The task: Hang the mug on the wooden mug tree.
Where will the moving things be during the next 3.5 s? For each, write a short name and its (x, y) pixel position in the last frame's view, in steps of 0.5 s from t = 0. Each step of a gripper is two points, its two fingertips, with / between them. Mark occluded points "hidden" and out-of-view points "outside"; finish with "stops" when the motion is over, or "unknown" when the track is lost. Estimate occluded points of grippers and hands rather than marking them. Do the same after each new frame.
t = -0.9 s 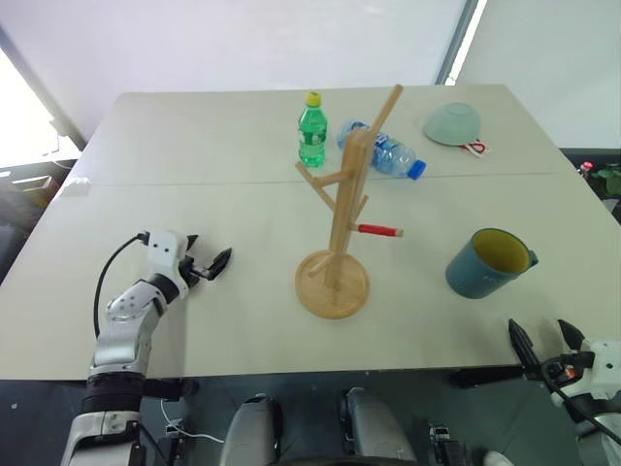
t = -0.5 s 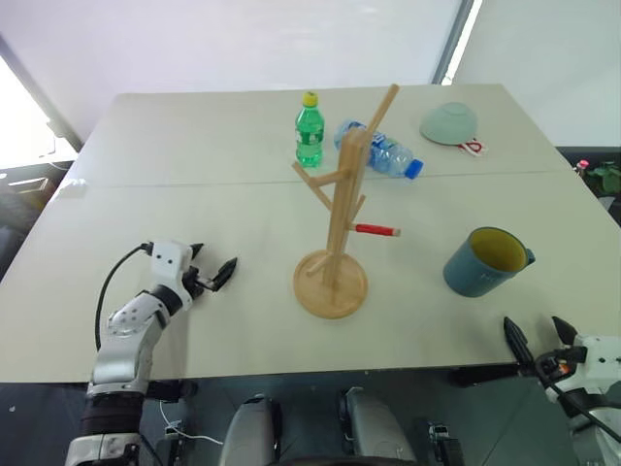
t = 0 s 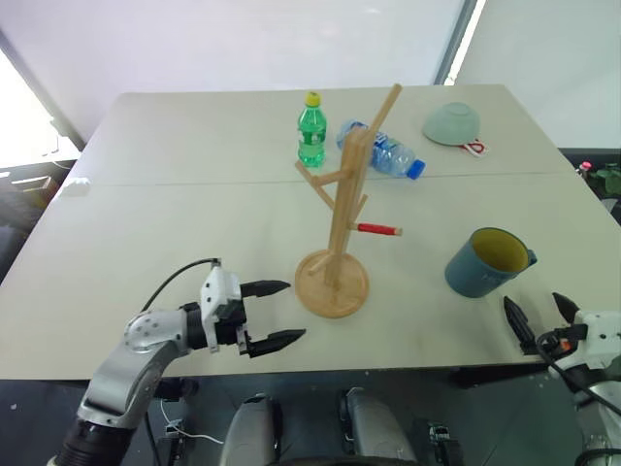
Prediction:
blue mug with yellow interior: (489, 263) (489, 263) (484, 261) (478, 269) (436, 287) (411, 281) (387, 275) (374, 268)
left gripper: (290, 284)/(306, 331) (307, 289)/(320, 340) (310, 291)/(323, 343) (309, 290)/(322, 340) (315, 288)/(325, 339) (305, 263)/(315, 312) (300, 251)/(311, 301) (299, 243)/(311, 295)
right gripper: (505, 296)/(553, 292) (507, 276)/(555, 269) (500, 268)/(537, 259) (502, 269)/(516, 260) (468, 256)/(471, 248) (436, 233)/(435, 224) (407, 223)/(403, 214) (391, 224)/(392, 203)

